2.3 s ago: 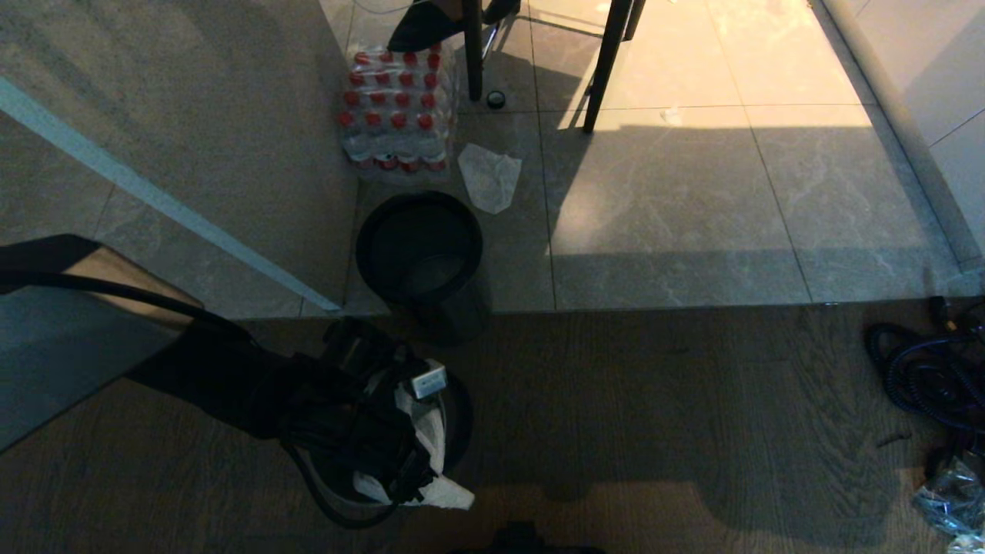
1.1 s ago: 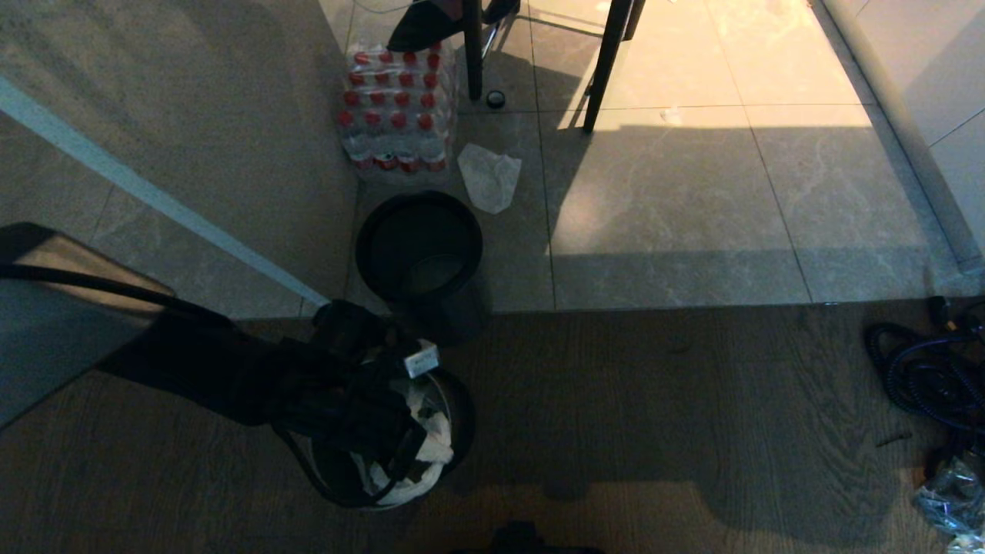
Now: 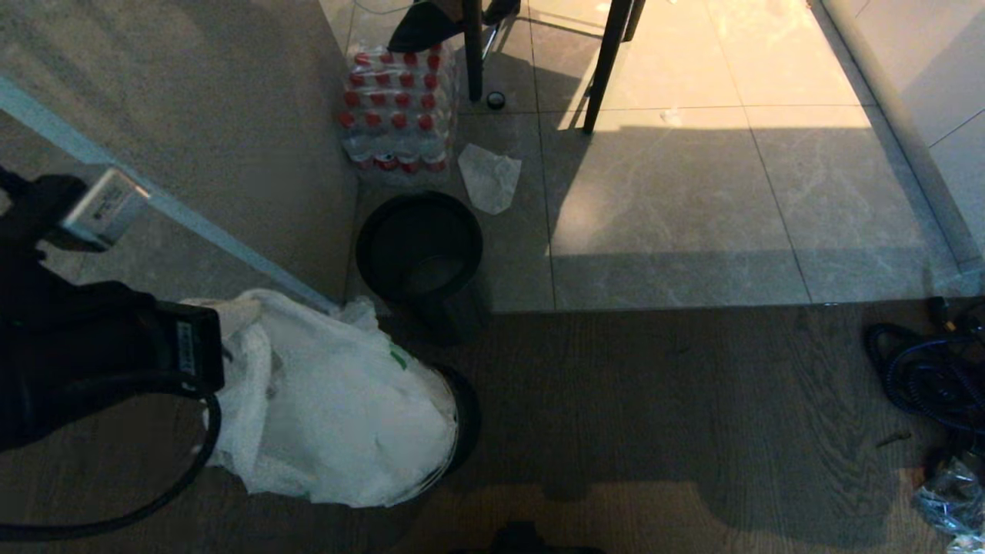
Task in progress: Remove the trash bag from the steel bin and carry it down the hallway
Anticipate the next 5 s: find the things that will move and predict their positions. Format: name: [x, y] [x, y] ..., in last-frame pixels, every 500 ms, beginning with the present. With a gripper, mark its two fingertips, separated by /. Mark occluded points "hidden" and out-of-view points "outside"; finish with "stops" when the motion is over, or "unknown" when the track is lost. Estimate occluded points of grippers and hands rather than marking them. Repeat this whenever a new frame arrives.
white plastic trash bag: [320, 400] [192, 317] [148, 350] [125, 411] [108, 423] [162, 487] [208, 487] [250, 516] [233, 517] [248, 520] [225, 525]
robot's left gripper: [249, 287]/[253, 288] outside outside outside outside outside outside outside stops

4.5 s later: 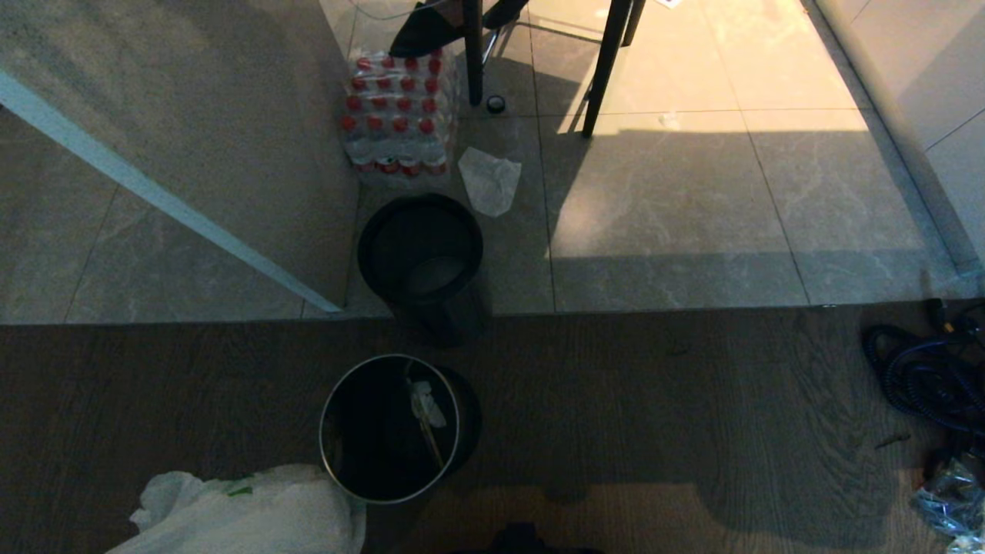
white plastic trash bag: [249, 520] [226, 524] [233, 531] [228, 544] [203, 549] hidden hidden hidden hidden hidden hidden

